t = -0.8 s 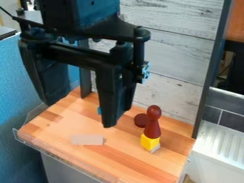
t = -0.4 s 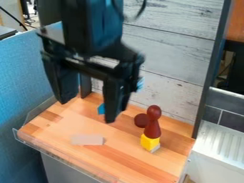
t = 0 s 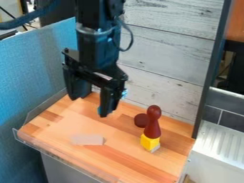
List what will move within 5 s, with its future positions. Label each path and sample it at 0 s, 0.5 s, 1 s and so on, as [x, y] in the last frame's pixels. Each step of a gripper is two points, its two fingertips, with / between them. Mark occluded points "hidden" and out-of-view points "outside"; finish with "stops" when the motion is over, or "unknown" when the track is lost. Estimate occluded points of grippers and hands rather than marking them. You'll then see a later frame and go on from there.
blue block: [105, 109] [105, 109] [105, 109] [105, 109] [105, 109] [105, 109] [105, 109] [105, 109] [105, 110] [107, 106] [115, 106]
robot gripper: [103, 115]/[75, 98] [98, 109]/[86, 96] [96, 107]/[94, 95] [100, 109]/[96, 97] [103, 111]/[98, 100] [108, 110]/[103, 98] [112, 108]/[107, 96] [111, 113]/[105, 101] [108, 116]/[103, 107] [110, 112]/[105, 104] [118, 112]/[112, 103]

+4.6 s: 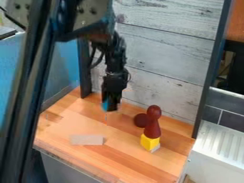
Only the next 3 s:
blue block: [108, 104] [116, 106] [124, 108] [132, 110] [136, 113] [140, 116] [142, 118]
robot gripper: [111, 110]/[106, 102] [120, 112]/[114, 104] [128, 114]/[121, 105] [136, 115]/[129, 107] [142, 117]/[133, 107] [147, 117]/[137, 108] [151, 118]/[139, 108]

